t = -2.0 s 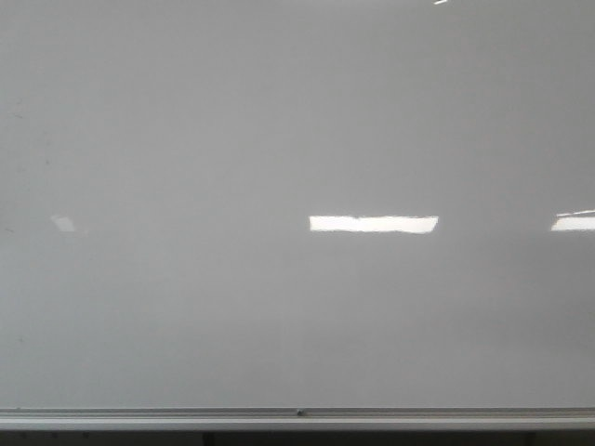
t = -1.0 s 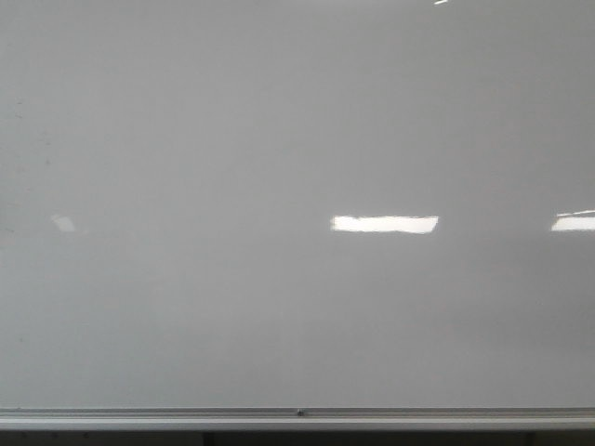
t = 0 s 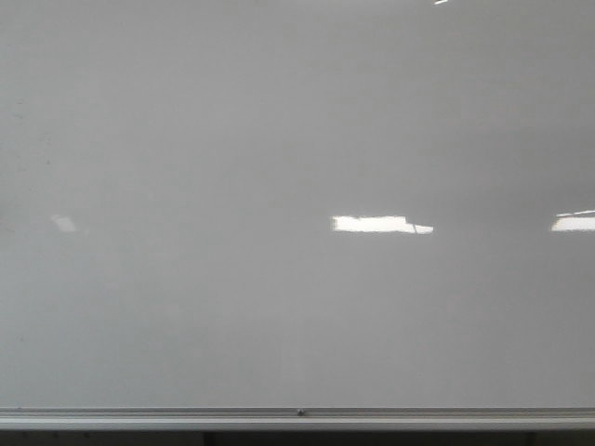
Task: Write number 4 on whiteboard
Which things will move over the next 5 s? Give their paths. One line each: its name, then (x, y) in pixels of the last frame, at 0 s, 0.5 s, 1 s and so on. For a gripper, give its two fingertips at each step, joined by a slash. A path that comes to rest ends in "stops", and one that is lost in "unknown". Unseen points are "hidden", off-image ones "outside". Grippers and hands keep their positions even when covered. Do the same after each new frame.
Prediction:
taped whiteboard marker: hidden hidden hidden hidden hidden hidden hidden (82, 72) (185, 83) (260, 93) (260, 93)
robot's left gripper: outside outside outside outside outside outside outside outside/(3, 131) (171, 130)/(173, 143) (225, 152)/(225, 169) (224, 151)/(224, 168)
robot's right gripper: outside outside outside outside outside outside outside outside outside outside (301, 62)/(326, 44)

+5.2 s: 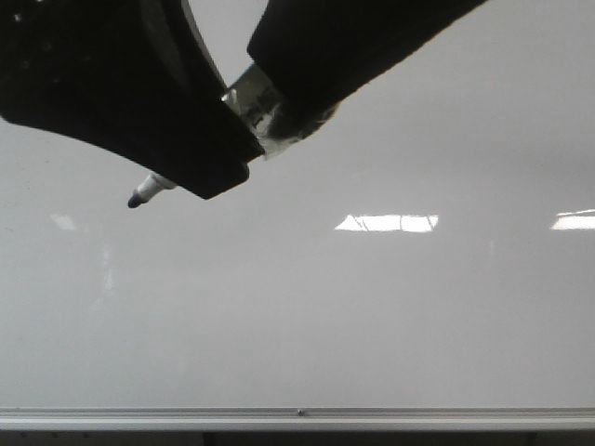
taped whiteboard marker: (258, 91) (396, 78) (533, 64) (575, 47) (540, 29) (501, 32) (495, 53) (502, 53) (509, 52) (516, 65) (527, 136)
robot's left gripper: (220, 150)/(219, 167) (221, 130)/(218, 188) (186, 115)/(192, 180) (187, 145)/(187, 145) stops
robot's right gripper: (304, 59)/(318, 49) (321, 76)/(332, 64) (592, 16)/outside outside outside/(578, 1) (513, 15)/(533, 16) (502, 46)/(522, 48) (475, 106)/(494, 108) (574, 59)/(593, 61) (526, 32)/(546, 34) (525, 57)/(544, 58)

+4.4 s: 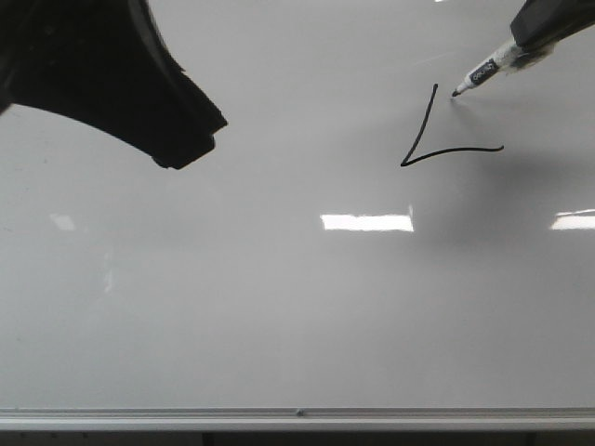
taped whiteboard marker: (514, 52) (525, 123) (507, 156) (386, 49) (271, 18) (278, 24) (275, 26) hidden hidden hidden hidden
robot's left gripper: (188, 144)/(188, 144) (188, 144)/(188, 144) (188, 144)/(188, 144) (196, 100)/(207, 162) (223, 84)/(237, 142) (253, 86)/(258, 104) (225, 95)/(229, 108) outside outside outside outside
robot's right gripper: (526, 30)/(546, 32) (526, 39)/(546, 40) (544, 151)/(565, 151) outside/(443, 4) outside outside outside outside outside stops

